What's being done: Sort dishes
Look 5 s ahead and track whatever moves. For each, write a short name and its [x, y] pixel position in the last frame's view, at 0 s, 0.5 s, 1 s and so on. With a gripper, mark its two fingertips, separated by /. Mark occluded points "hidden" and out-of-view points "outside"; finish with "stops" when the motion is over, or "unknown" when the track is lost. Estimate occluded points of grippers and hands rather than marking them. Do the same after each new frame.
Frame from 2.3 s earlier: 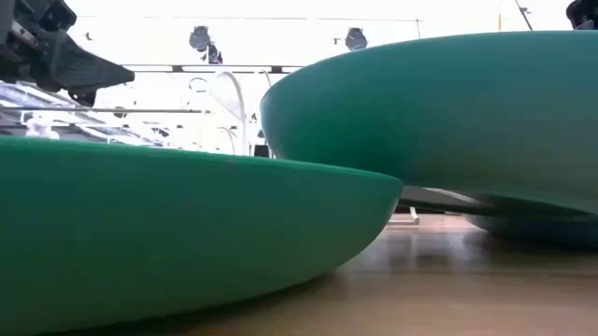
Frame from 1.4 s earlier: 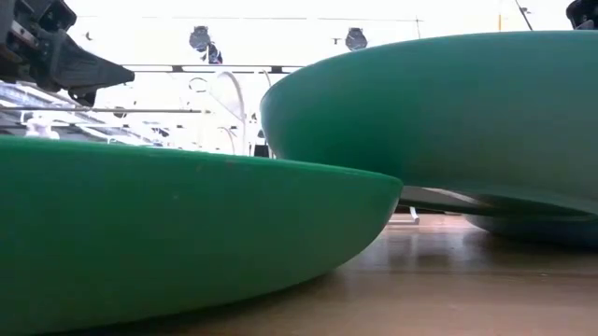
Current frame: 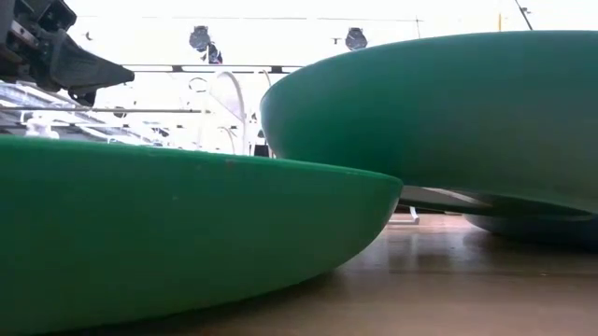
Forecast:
teal green plate: [477, 119] [477, 119] [477, 119] [477, 119] [477, 119] [477, 119] [477, 119] [477, 119] [470, 153] [436, 156] [353, 71]
dark green plate: [140, 229] [140, 229] [140, 229] [140, 229] [140, 229] [140, 229] [140, 229] [140, 229] [137, 212] [109, 212] [94, 219]
robot's left gripper: [122, 88]/[122, 88] [127, 65]/[127, 65] [128, 34]/[128, 34] [128, 37]/[128, 37] [127, 29]/[117, 18] outside outside outside outside outside outside
robot's right gripper: outside outside [416, 44]/[416, 45] [395, 74]/[395, 75] [444, 116]/[441, 124] [458, 168]/[452, 177] [460, 195]/[455, 201] [452, 194]/[448, 199] [439, 188]/[439, 188] [392, 129]/[392, 129] [347, 6]/[346, 7]

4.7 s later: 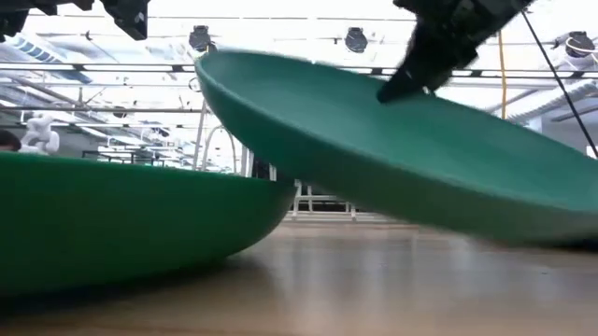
teal green plate: [416, 147] [311, 21] [277, 7] [269, 7] [258, 9] [244, 47] [240, 69] [248, 99] [242, 105] [242, 112] [247, 141]
robot's left gripper: outside [177, 4]/outside outside outside outside outside outside outside outside outside outside
robot's right gripper: [374, 94]/[374, 94] outside outside outside outside [259, 5]/[259, 5] [251, 36]/[251, 36] [252, 38]/[248, 36] [240, 38]/[233, 35] [245, 41]/[238, 39] [248, 65]/[244, 57]

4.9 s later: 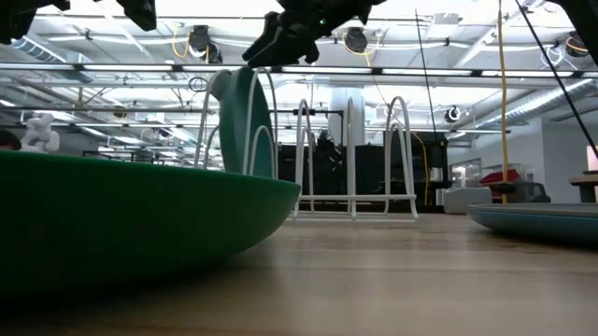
dark green plate: [95, 219] [95, 219] [95, 219] [95, 219] [95, 219] [95, 219] [95, 219] [95, 219] [99, 206] [107, 198] [114, 226]
robot's right gripper: [247, 65]/[242, 58] [253, 36]/[247, 29] outside outside [226, 58]/[247, 83] [218, 157]/[256, 165] [226, 164]/[262, 168] [233, 177]/[268, 181] [234, 197]/[271, 202] [240, 224]/[254, 225] [231, 210]/[232, 210]

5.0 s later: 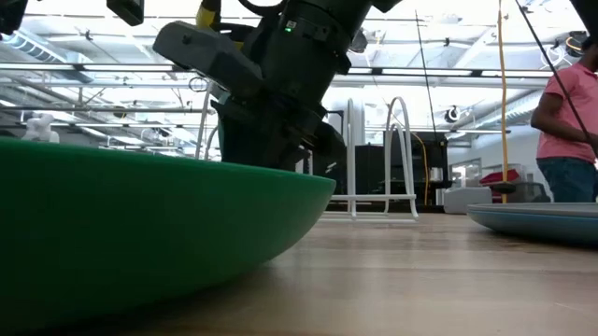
dark green plate: [114, 226] [131, 183] [220, 17] [248, 11] [277, 5] [291, 7] [282, 19] [277, 36] [277, 62] [279, 86] [284, 107]
robot's right gripper: [231, 210]/[232, 210] [231, 98]/[232, 98] outside outside outside outside outside [279, 11]/[279, 11] [275, 55]/[275, 55] [280, 70]/[278, 70] [284, 69]/[276, 70]

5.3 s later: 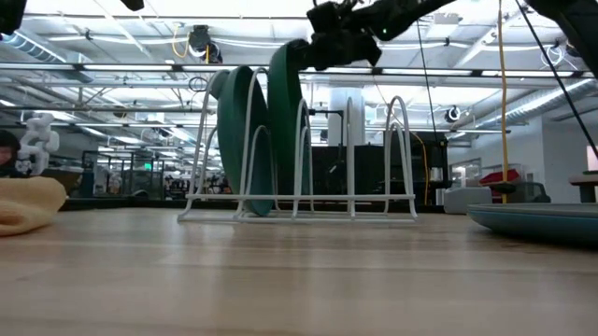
dark green plate: [288, 119] [280, 137] [281, 140] [281, 140] [281, 140] [281, 140] [279, 140] [277, 141] stops
gray plate: [559, 213] [559, 213] [559, 213] [559, 213] [559, 213] [559, 213] hidden hidden hidden [523, 215] [523, 215]
blue plate: [559, 225] [559, 225] [559, 225] [559, 225] [559, 225] [559, 225] [544, 222] [529, 219] [522, 194] [523, 209] [523, 230]
white wire dish rack: [298, 156] [298, 156] [298, 156] [298, 156] [298, 156] [298, 156] [295, 156] [292, 156] [289, 156] stops
robot's right gripper: [281, 55]/[271, 57] [272, 85]/[262, 80] [288, 59]/[280, 47] [373, 28]/[363, 37] [467, 77]/[457, 87] [552, 172]/[548, 180] [560, 252]/[559, 251] [559, 236]/[558, 236] [552, 171]/[549, 172] [533, 88]/[533, 88] outside

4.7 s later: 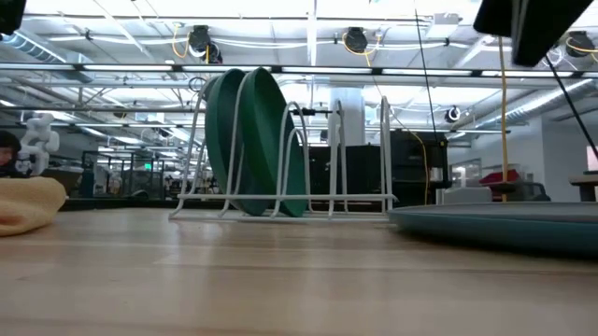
gray plate: [523, 215] [523, 215] [523, 215] [523, 215] [530, 196] [501, 123] [438, 43] [396, 10] [362, 6] [315, 10] [285, 25]
robot's right gripper: [523, 66]/[523, 66] outside outside outside outside outside outside outside outside outside outside

